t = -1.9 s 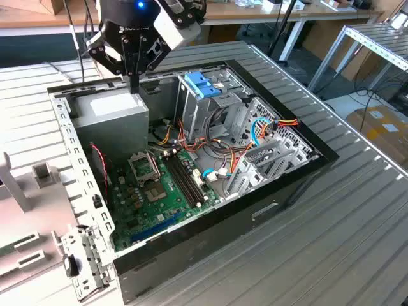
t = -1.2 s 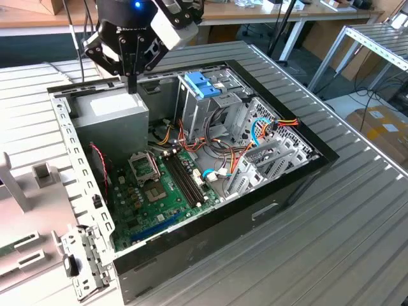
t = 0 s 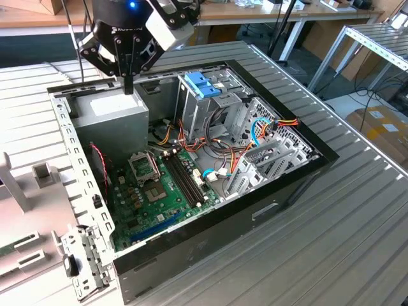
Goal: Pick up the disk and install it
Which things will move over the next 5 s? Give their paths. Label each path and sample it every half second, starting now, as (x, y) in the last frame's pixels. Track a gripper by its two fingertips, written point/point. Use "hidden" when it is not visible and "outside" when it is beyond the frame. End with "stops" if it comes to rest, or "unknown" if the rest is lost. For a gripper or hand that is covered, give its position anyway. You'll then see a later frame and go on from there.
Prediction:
gripper: (131, 95)/(130, 95) (130, 96)/(129, 96) (129, 96)/(128, 96) (128, 96)/(127, 96) (127, 96)/(127, 96) (126, 96)/(126, 97) (126, 97)/(125, 97) (125, 97)/(124, 97) (123, 97)/(122, 97) stops

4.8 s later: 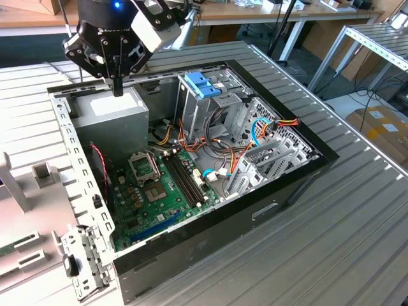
gripper: (121, 98)/(121, 98) (120, 98)/(119, 98) (118, 98)/(118, 98) (117, 99)/(117, 99) (116, 99)/(115, 99) (114, 99)/(114, 99) (112, 100)/(112, 100) (111, 100)/(110, 100) (108, 101)/(108, 101) (106, 101)/(106, 101) (103, 102)/(103, 102)

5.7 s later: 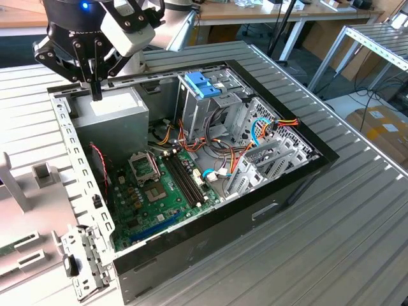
gripper: (101, 103)/(100, 103) (99, 103)/(99, 103) (97, 103)/(97, 104) (95, 104)/(94, 104) (93, 105)/(92, 105) (91, 105)/(90, 105) (88, 106)/(87, 106) (85, 107)/(84, 107) (81, 107)/(81, 108) (79, 108)/(78, 108) (77, 109)/(76, 109)

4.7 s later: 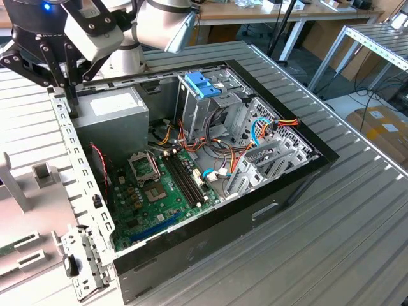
gripper: (78, 108)/(78, 108) (76, 109)/(75, 109) (73, 110)/(73, 110) (70, 110)/(70, 110) (68, 111)/(67, 111) (65, 111)/(65, 112) (62, 112)/(61, 112) (59, 113)/(59, 113) (55, 114)/(55, 114) (52, 115)/(52, 115) (50, 115)/(49, 115)

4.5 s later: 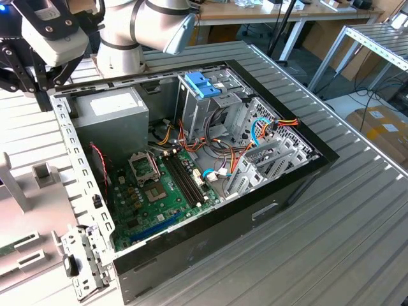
gripper: (52, 115)/(52, 115) (50, 115)/(49, 115) (46, 116)/(46, 116) (42, 117)/(42, 117) (39, 118)/(38, 118) (34, 119)/(33, 119) (30, 120)/(29, 120) (26, 121)/(26, 121) (21, 122)/(21, 122) (18, 123)/(17, 123) (15, 124)/(14, 124)

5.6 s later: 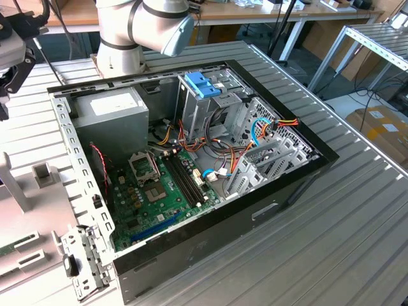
gripper: (11, 125)/(11, 125) (7, 126)/(7, 126) (4, 127)/(3, 127) outside outside outside outside outside outside outside outside

